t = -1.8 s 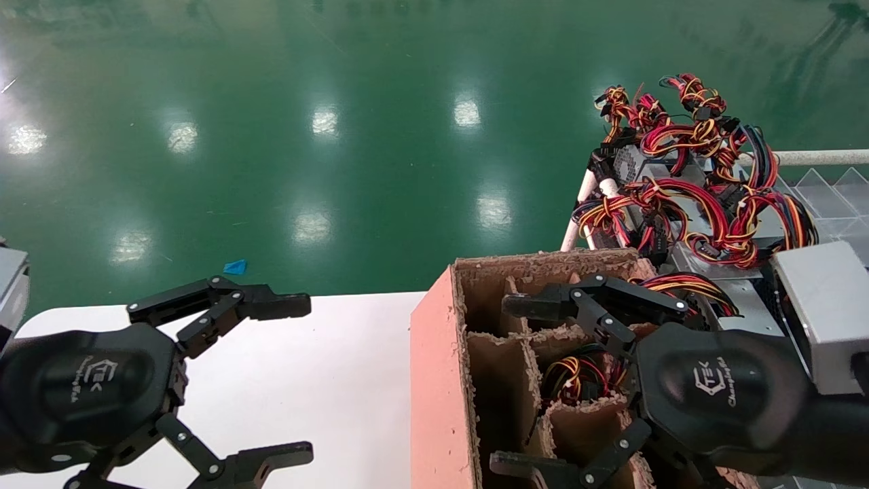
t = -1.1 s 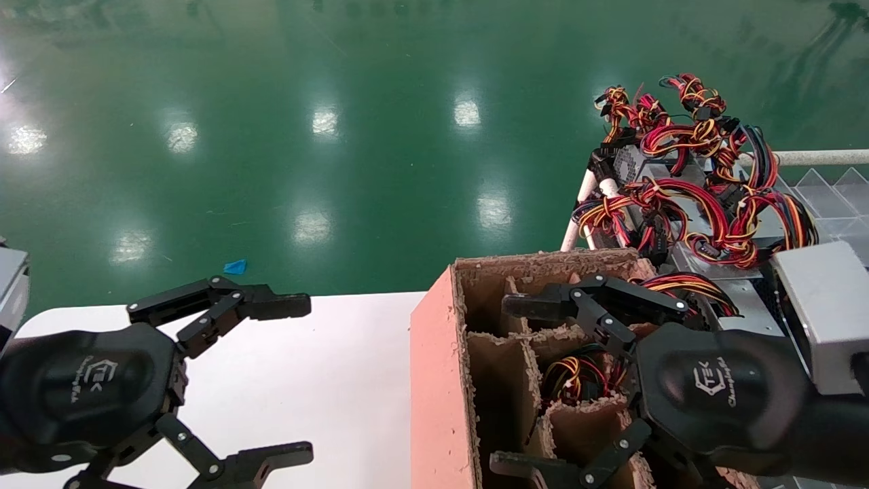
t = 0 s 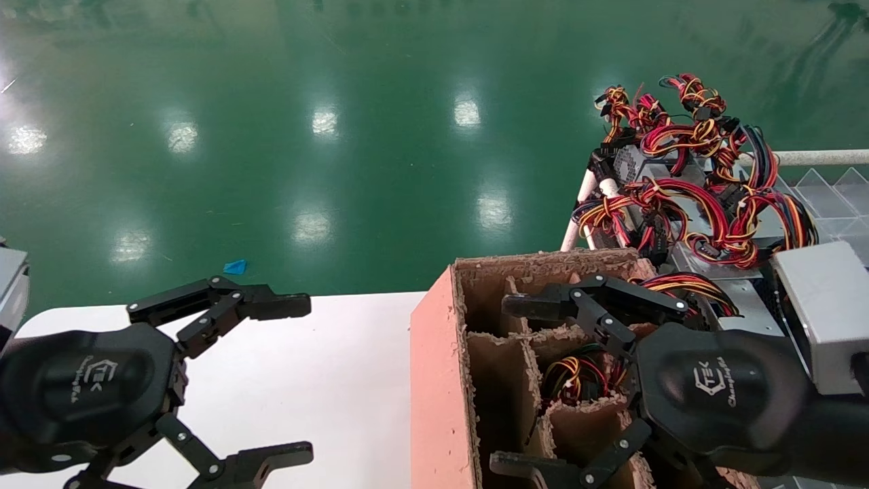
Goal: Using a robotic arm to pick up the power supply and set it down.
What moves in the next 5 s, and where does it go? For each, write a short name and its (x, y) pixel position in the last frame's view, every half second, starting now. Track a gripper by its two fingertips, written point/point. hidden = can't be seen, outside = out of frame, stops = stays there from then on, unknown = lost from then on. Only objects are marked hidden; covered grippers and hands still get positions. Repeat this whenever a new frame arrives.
grey power supply with cables: (574, 402) (574, 402) (574, 402) (574, 402) (574, 402) (574, 403) (578, 386) (599, 309) (698, 164) (817, 94) (859, 154)
robot's left gripper: (308, 454)/(310, 310) (311, 450)/(311, 312) (323, 428)/(322, 325) (334, 395)/(333, 350) (336, 377)/(335, 366) stops
robot's right gripper: (519, 446)/(524, 324) (554, 406)/(566, 315) (601, 365)/(622, 309) (602, 370)/(618, 326) (612, 376)/(620, 350) (607, 372)/(610, 363) (614, 330)/(615, 325) (646, 192)/(648, 186) outside outside outside

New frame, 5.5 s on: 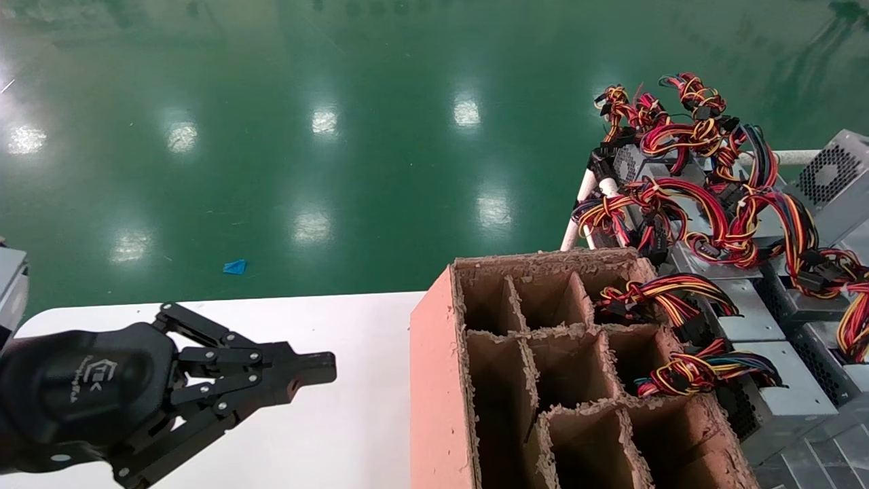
grey power supply with cables: (840, 185) (824, 161) (805, 141) (801, 149) (798, 143) (795, 137) (792, 132) (796, 140) (787, 147) (766, 151) (759, 159)
robot's right gripper: outside outside outside (856, 61)/(861, 59) (847, 45)/(852, 43) (845, 29)/(850, 27) (865, 24)/outside outside (810, 50)/(815, 49) (770, 51)/(774, 50) (776, 72)/(780, 70)

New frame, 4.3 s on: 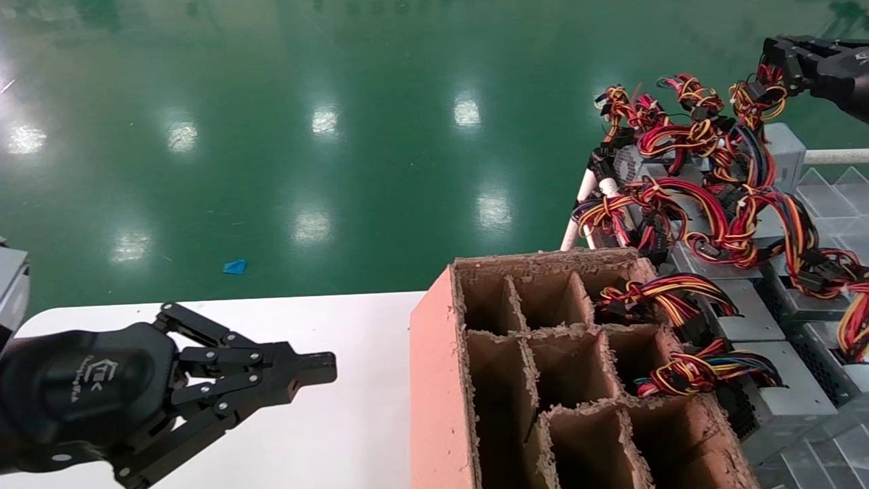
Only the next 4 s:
grey power supply with cables: (769, 148) (762, 156) (762, 162) (769, 168) (776, 175) stops
robot's left gripper: (336, 375)/(336, 368) (336, 375)/(336, 368) (336, 375)/(336, 368) (336, 375)/(336, 368) (336, 375)/(336, 368) (336, 375)/(336, 368) (336, 376)/(336, 368) (335, 389)/(334, 355) (328, 415)/(327, 334)
robot's right gripper: (781, 50)/(785, 48) (768, 65)/(772, 64) (789, 78)/(793, 77) (804, 83)/(809, 82) (801, 57)/(818, 52) (769, 38)/(812, 20) (707, 58)/(762, 24) (624, 133)/(667, 83) (556, 263)/(581, 188)

